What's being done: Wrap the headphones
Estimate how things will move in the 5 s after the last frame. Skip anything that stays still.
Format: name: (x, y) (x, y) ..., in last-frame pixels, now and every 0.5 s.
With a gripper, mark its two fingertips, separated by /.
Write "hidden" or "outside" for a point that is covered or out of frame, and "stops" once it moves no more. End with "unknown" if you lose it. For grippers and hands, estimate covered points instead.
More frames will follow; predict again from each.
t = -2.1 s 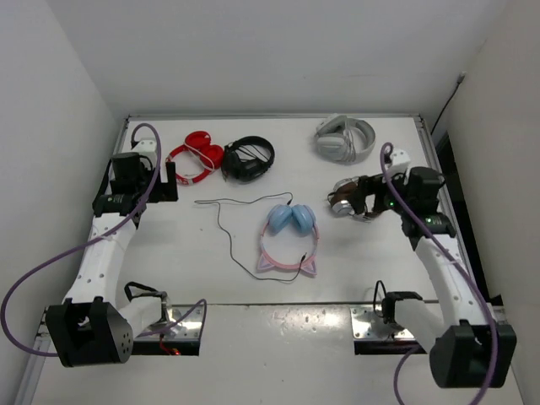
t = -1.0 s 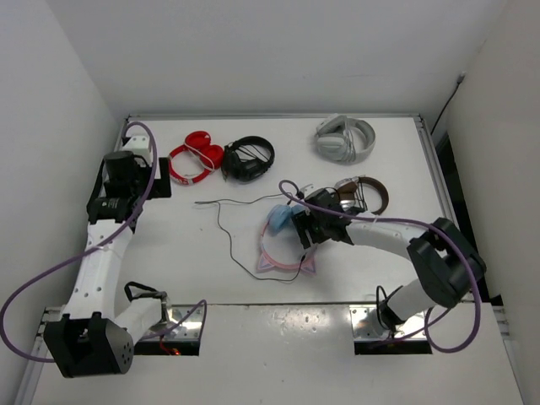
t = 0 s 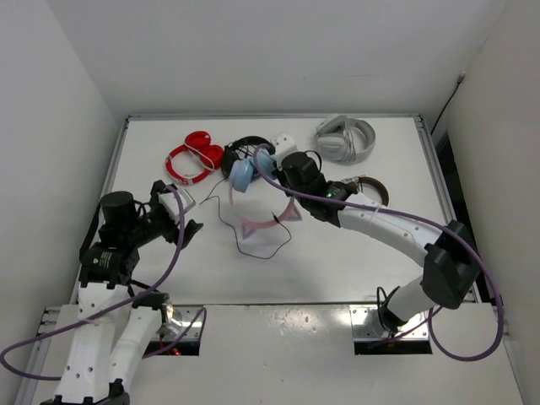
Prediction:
pink and blue cat-ear headphones: (261, 191) (260, 201) (271, 204) (285, 222) (274, 245) (270, 240) (270, 240) (270, 240) (268, 240) (267, 241) (266, 245)
robot's left gripper: (183, 198)/(203, 224) (181, 201)/(202, 226) (181, 188)/(202, 213) (193, 183)/(210, 209) (190, 184)/(208, 208) (188, 180)/(207, 203) (179, 175)/(202, 195) (174, 174)/(199, 193) (173, 176)/(198, 195) (173, 178)/(198, 197) (169, 180)/(194, 198)
robot's right gripper: (286, 174)/(288, 173) (284, 172)/(286, 170) (298, 172)/(300, 170) (289, 198)/(289, 196) (269, 218)/(269, 216) (265, 215)/(264, 193) (293, 208)/(306, 201) (295, 227)/(309, 225) (294, 233)/(304, 232) (289, 239)/(298, 237) (295, 238)/(297, 238)

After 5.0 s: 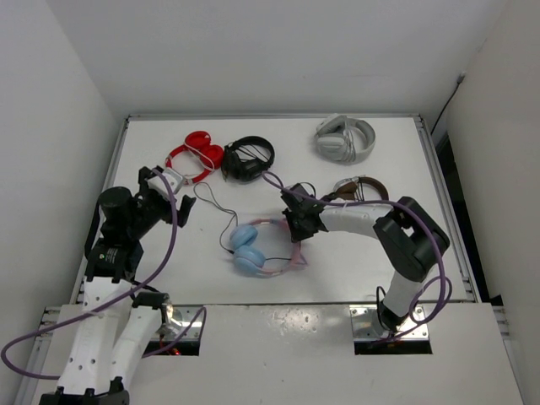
pink and blue cat-ear headphones: (265, 248) (273, 208) (309, 164) (307, 159) (314, 143) (314, 143) (313, 142) (314, 140) (320, 138) (322, 142) (316, 137)
robot's left gripper: (170, 179)/(195, 198) (170, 187)/(196, 204) (191, 203)/(212, 221) (211, 212)/(230, 224) (230, 236)/(248, 242) (261, 237)/(281, 239) (259, 246)/(275, 246) (259, 251)/(276, 250) (264, 249)/(276, 248) (273, 247)/(273, 247) (266, 238)/(266, 238)
robot's right gripper: (295, 239)/(296, 238) (302, 206)/(303, 205) (340, 160)/(341, 160) (335, 161)/(337, 161) (346, 152)/(347, 153) (345, 153)/(347, 154) (345, 152)/(346, 152) (346, 150)/(347, 150) (350, 149)/(352, 150) (351, 155)/(353, 155) (346, 152)/(348, 152)

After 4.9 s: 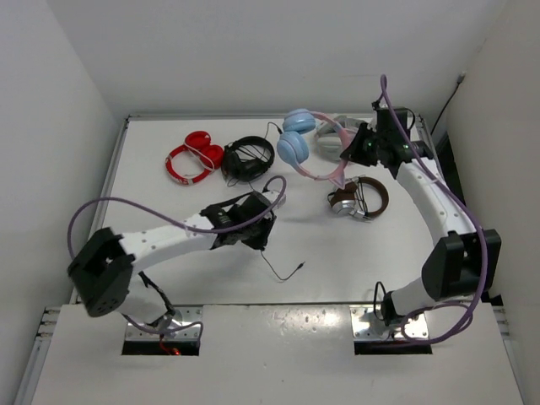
pink and blue cat-ear headphones: (312, 144) (319, 122) (281, 160) (271, 198) (274, 211) (272, 225) (268, 231) (267, 222) (270, 200) (287, 152) (288, 145)
robot's left gripper: (266, 242)/(266, 242) (252, 227)/(252, 227) (263, 202)/(263, 202) (259, 163)/(259, 163) (227, 112)/(227, 112) (217, 103)/(217, 103) (192, 115)/(192, 115) (176, 131)/(176, 131) (168, 157)/(168, 157) (178, 175)/(178, 175) (205, 206)/(205, 206)
robot's right gripper: (345, 155)/(346, 156) (354, 133)/(355, 134) (312, 167)/(314, 167) (300, 188)/(301, 188) (306, 197)/(308, 197) (297, 211)/(298, 210) (291, 213)/(292, 213) (289, 203)/(290, 203) (295, 188)/(296, 188) (314, 161)/(315, 161) (319, 150)/(321, 151)

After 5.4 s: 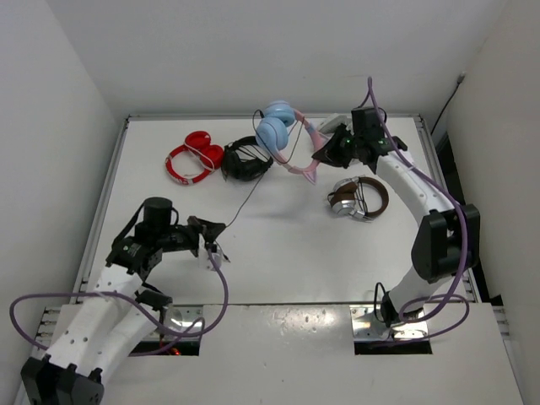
pink and blue cat-ear headphones: (289, 139) (286, 143) (276, 157) (271, 170) (267, 171) (257, 181) (254, 217) (256, 239) stops
robot's left gripper: (225, 228)/(225, 228) (252, 231)/(252, 231) (285, 211)/(285, 211) (290, 121)/(290, 121) (260, 124)/(260, 124) (260, 138)/(260, 138) (229, 125)/(244, 118) (239, 133)/(244, 138) (268, 195)/(269, 203) (276, 214)/(275, 224) (281, 214)/(279, 227)
robot's right gripper: (316, 156)/(318, 157) (316, 159)/(318, 160) (307, 165)/(309, 165) (305, 173)/(307, 173) (301, 177)/(303, 177) (287, 193)/(290, 193) (274, 225)/(276, 224) (281, 222)/(283, 221) stops

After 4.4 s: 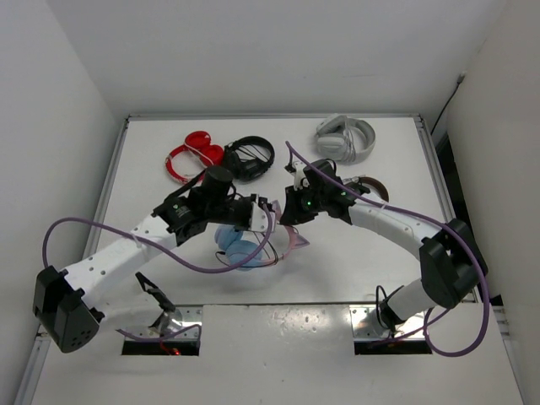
pink and blue cat-ear headphones: (256, 238) (257, 238) (257, 237) (258, 233) (259, 232) (261, 229) (260, 221) (259, 218) (263, 221) (263, 223) (268, 210)
robot's left gripper: (274, 213)/(273, 223) (280, 215)/(278, 227) (283, 213)/(281, 227) (283, 214)/(281, 225) (283, 217)/(283, 219) (282, 202)/(282, 202) (253, 154)/(253, 154) (246, 155)/(246, 155) (250, 167)/(250, 167) (253, 182)/(253, 182) (244, 184)/(254, 183)
robot's right gripper: (281, 221)/(284, 220) (283, 222)/(285, 221) (282, 221)/(285, 221) (283, 220)/(286, 219) (283, 219)/(286, 218) (288, 214)/(290, 214) (287, 216)/(290, 215) (288, 205)/(291, 204) (289, 205)/(292, 204) (289, 203)/(291, 202) (293, 194)/(296, 193)

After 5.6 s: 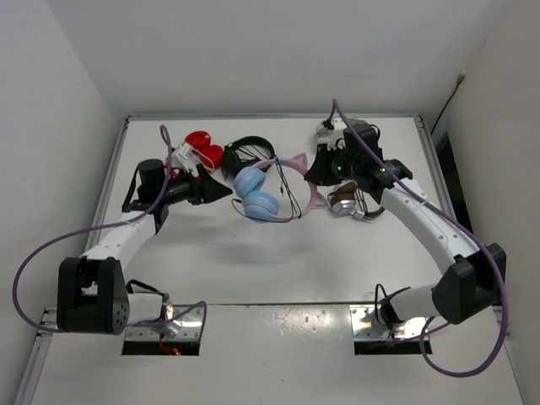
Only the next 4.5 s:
pink and blue cat-ear headphones: (276, 191) (272, 177) (266, 165) (262, 160) (259, 159) (260, 156) (261, 154) (261, 152) (266, 151) (272, 152)
robot's left gripper: (220, 191)/(231, 190) (230, 199)/(240, 198) (240, 198)/(251, 196) (250, 184)/(263, 184) (259, 172)/(271, 172) (266, 167)/(276, 167) (267, 163)/(276, 164) (273, 165)/(273, 165) (268, 181)/(268, 181) (263, 198)/(263, 198)
robot's right gripper: (306, 176)/(309, 176) (304, 166)/(307, 166) (297, 153)/(300, 153) (294, 153)/(296, 153) (291, 152)/(293, 153) (292, 152)/(294, 152) (291, 151)/(294, 151) (292, 149)/(294, 149) (299, 148)/(302, 149) (306, 150)/(309, 150)

